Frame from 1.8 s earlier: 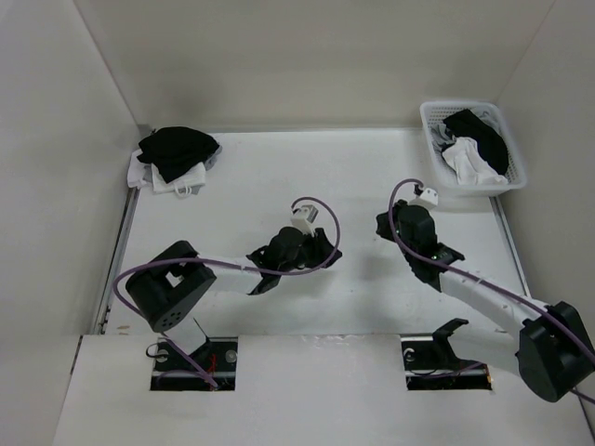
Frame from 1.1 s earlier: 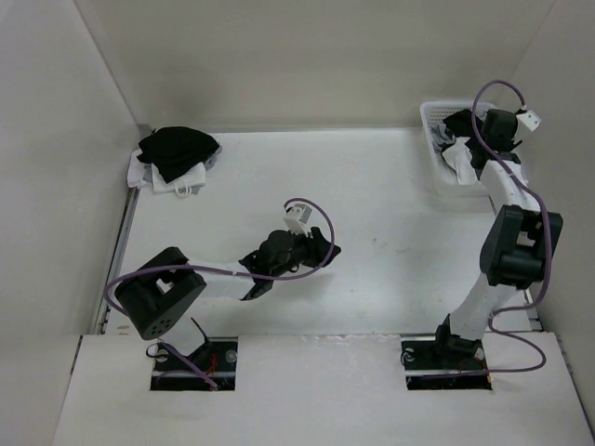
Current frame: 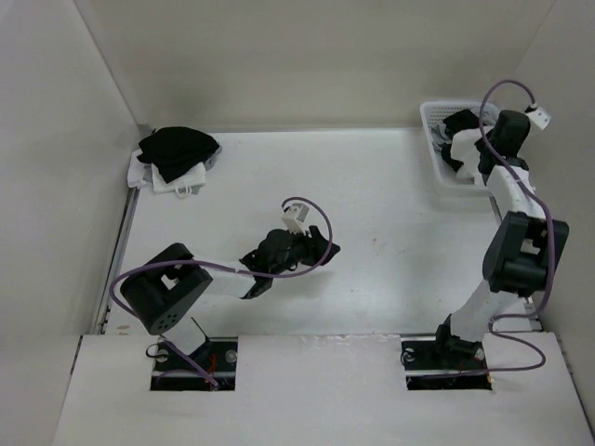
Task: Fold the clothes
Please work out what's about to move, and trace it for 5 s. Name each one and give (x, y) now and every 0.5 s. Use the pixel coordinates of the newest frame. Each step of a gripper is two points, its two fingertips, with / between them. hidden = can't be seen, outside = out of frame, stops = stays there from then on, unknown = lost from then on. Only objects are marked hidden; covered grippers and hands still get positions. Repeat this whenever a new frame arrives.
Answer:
white tank top: (472, 156) (380, 146) (337, 182) (309, 233) (302, 239) (295, 240) (300, 215) (304, 218) (300, 248) (302, 242) (302, 242)
robot's left gripper: (328, 244)/(339, 247) (306, 234)/(317, 234) (244, 224)/(255, 217) (268, 248)/(278, 245) (283, 245)/(285, 244) (273, 194)/(276, 194) (256, 173)/(259, 172) (256, 154)/(258, 153) (253, 189)/(256, 188) (259, 194)/(268, 186) (237, 245)/(246, 239)
robot's right gripper: (490, 141)/(490, 141) (429, 94)/(429, 94) (351, 239)/(358, 241) (319, 281)/(331, 280) (317, 276)/(317, 276) (338, 248)/(338, 248) (347, 229)/(347, 229) (360, 199)/(360, 199) (355, 206)/(355, 206) (353, 178)/(360, 182) (349, 240)/(354, 241)

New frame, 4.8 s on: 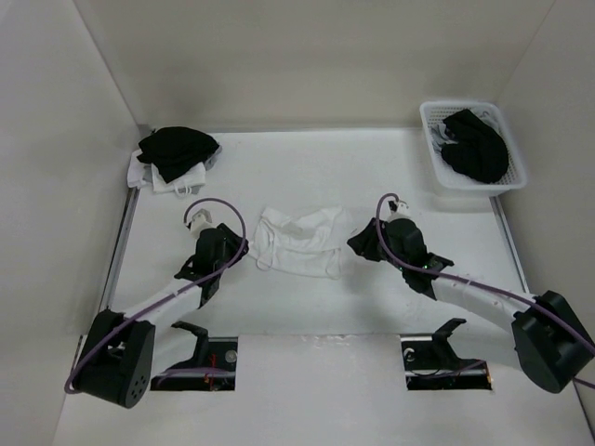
white tank top: (302, 242) (302, 242) (302, 242) (304, 240) (308, 220) (310, 174) (309, 166) (303, 203) (298, 240) (296, 248) (296, 233)
robot's left gripper: (236, 246)/(245, 240) (240, 252)/(249, 247) (244, 250)/(247, 249) (244, 238)/(246, 237) (209, 186)/(211, 186) (230, 157)/(232, 156) (212, 109)/(214, 108) (228, 247)/(229, 245) (227, 251)/(228, 250) (238, 199)/(239, 197) (226, 205)/(231, 199)
robot's right gripper: (349, 241)/(354, 242) (353, 262)/(363, 265) (351, 267)/(361, 270) (350, 256)/(350, 256) (400, 205)/(400, 205) (376, 152)/(376, 152) (392, 114)/(392, 114) (356, 276)/(356, 276) (354, 271)/(354, 271) (353, 206)/(353, 206) (347, 206)/(355, 210)

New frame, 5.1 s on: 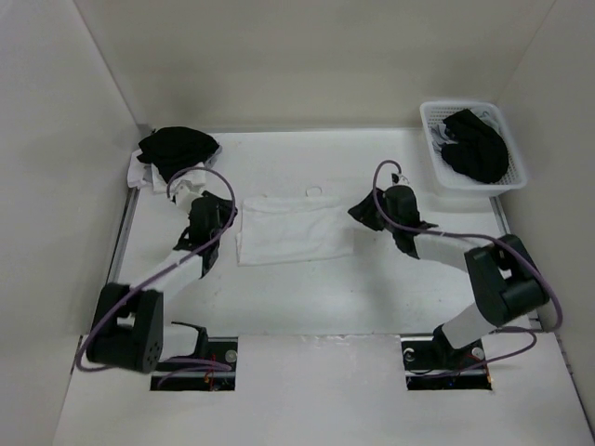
white tank top: (296, 230) (296, 230) (296, 230) (296, 231) (296, 234) (294, 268) (271, 286) (265, 281) stops
robot's left gripper: (226, 207)/(232, 202) (230, 257)/(240, 249) (237, 262)/(241, 259) (238, 260)/(240, 259) (239, 246)/(241, 244) (214, 231)/(216, 230) (238, 236)/(240, 235) (233, 221)/(235, 220) (234, 228)/(236, 226) stops
robot's right gripper: (350, 210)/(355, 213) (357, 247)/(365, 250) (357, 253)/(366, 257) (348, 249)/(353, 252) (350, 245)/(350, 245) (380, 263)/(380, 263) (370, 237)/(371, 237) (328, 288)/(340, 289) (316, 281)/(325, 284) (313, 281)/(323, 284) (316, 288)/(321, 290)

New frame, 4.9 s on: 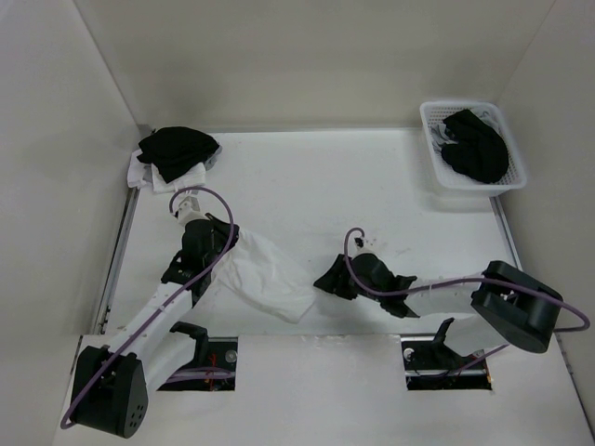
white tank top: (264, 277) (264, 277) (283, 259) (286, 291) (300, 261) (303, 244) (301, 241) (298, 251) stops
robot's left gripper: (234, 227)/(236, 225) (234, 225)/(235, 224) (212, 211)/(213, 210) (204, 234)/(205, 233) (237, 239)/(239, 237) (242, 201)/(244, 200) (234, 231)/(236, 229) (226, 247)/(230, 243) (270, 248)/(276, 245) (258, 256)/(263, 253) (274, 245)/(280, 242)
robot's right gripper: (314, 283)/(323, 286) (318, 287)/(318, 287) (345, 269)/(345, 269) (361, 282)/(361, 282) (364, 235)/(364, 235) (359, 208)/(359, 208) (352, 253)/(352, 253) (349, 265)/(364, 269) (344, 264)/(345, 264) (337, 279)/(343, 280) (348, 264)/(361, 269)

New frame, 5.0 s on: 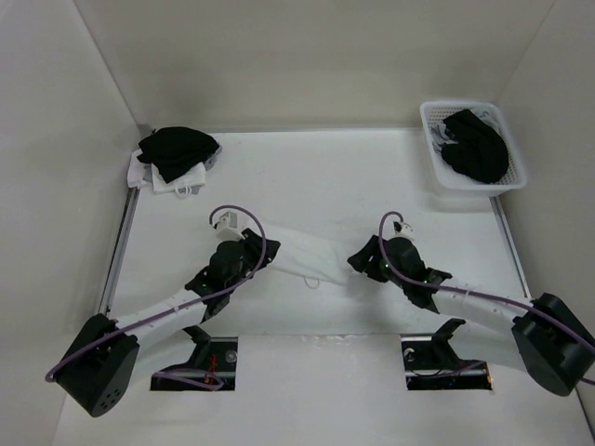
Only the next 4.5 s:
white tank top: (299, 252) (300, 253) (314, 257) (305, 254) (295, 250) stops
robot's left gripper: (271, 245)/(277, 242) (268, 241)/(274, 238) (263, 237)/(269, 233) (260, 234)/(266, 231) (244, 228)/(250, 224) (287, 229)/(290, 229) (285, 225)/(289, 224) (266, 227)/(275, 223) (252, 230)/(268, 224) (246, 239)/(262, 232)
robot's right gripper: (348, 260)/(361, 265) (343, 264)/(344, 264) (366, 259)/(366, 259) (311, 229)/(311, 229) (269, 232)/(283, 233) (324, 255)/(324, 255) (349, 252)/(349, 252) (350, 253)/(351, 254) (345, 230)/(368, 234) (351, 234)/(374, 239)

